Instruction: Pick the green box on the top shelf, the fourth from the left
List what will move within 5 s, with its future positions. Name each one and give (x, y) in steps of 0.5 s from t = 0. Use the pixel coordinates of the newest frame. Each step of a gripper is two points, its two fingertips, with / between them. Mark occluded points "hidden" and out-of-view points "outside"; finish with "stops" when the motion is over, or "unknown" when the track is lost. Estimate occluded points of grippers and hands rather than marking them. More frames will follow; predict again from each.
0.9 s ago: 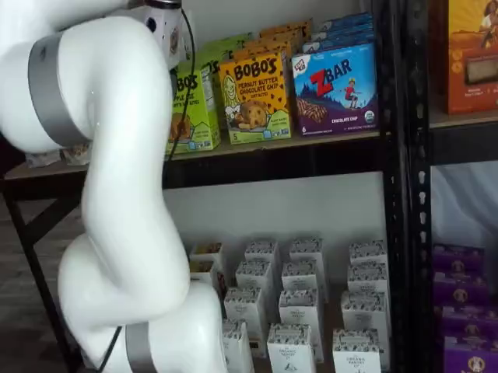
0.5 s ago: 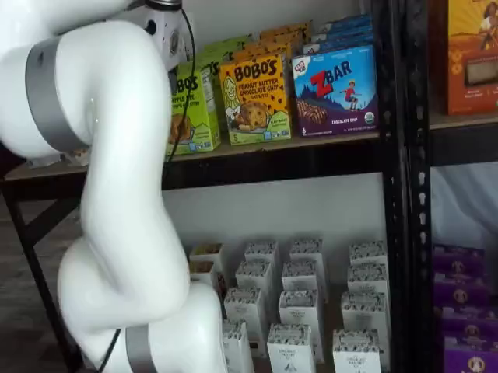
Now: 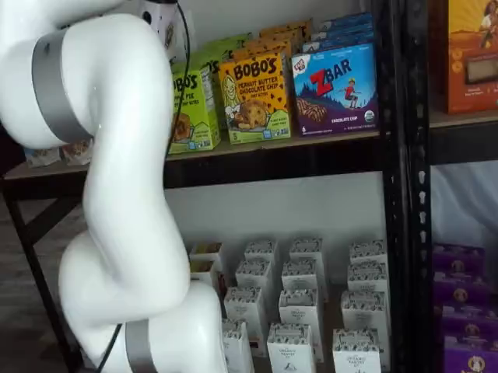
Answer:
robot gripper: (153, 85)/(170, 87) (155, 73)/(173, 75) (161, 62)/(179, 65) (169, 58)/(187, 60) (175, 63)/(193, 65) (178, 75)/(196, 77) (178, 90)/(197, 90) (180, 100)/(196, 97) (183, 105)/(195, 99) stops

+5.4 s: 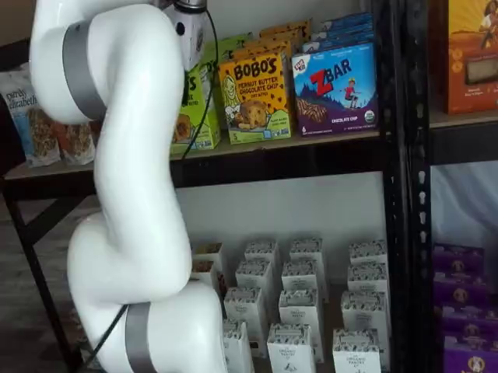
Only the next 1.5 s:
robot gripper: (185, 105)/(194, 99) (185, 104)/(194, 98) (180, 103)/(189, 97) (173, 102)/(184, 97)

